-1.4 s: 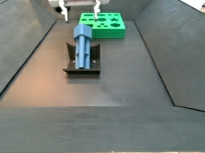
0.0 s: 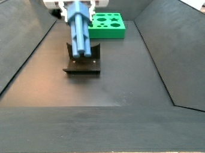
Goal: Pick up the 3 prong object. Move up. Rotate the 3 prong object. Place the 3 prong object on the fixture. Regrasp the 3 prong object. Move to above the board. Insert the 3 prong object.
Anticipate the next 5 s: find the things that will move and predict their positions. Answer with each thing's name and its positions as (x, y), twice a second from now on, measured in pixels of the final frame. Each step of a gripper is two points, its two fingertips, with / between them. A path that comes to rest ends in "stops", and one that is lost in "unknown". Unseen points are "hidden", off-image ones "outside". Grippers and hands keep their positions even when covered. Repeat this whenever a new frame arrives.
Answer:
blue three-prong peg: (79, 28) (84, 19) (89, 9) (92, 3) hidden hidden hidden (106, 1) (104, 3) (104, 5) (104, 7)
gripper: (74, 24)/(86, 24) (69, 5)/(83, 5) outside outside outside outside outside outside outside outside outside

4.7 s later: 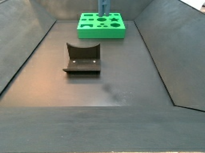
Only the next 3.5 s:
blue three-prong peg: (104, 6) (104, 8) (104, 11) (103, 11) (103, 12) (103, 13) (103, 16) (103, 18)
gripper: outside outside outside/(107, 0) outside/(107, 1) outside/(106, 1) (102, 2)/(107, 5) (103, 5)/(107, 7) (102, 10)/(106, 13)

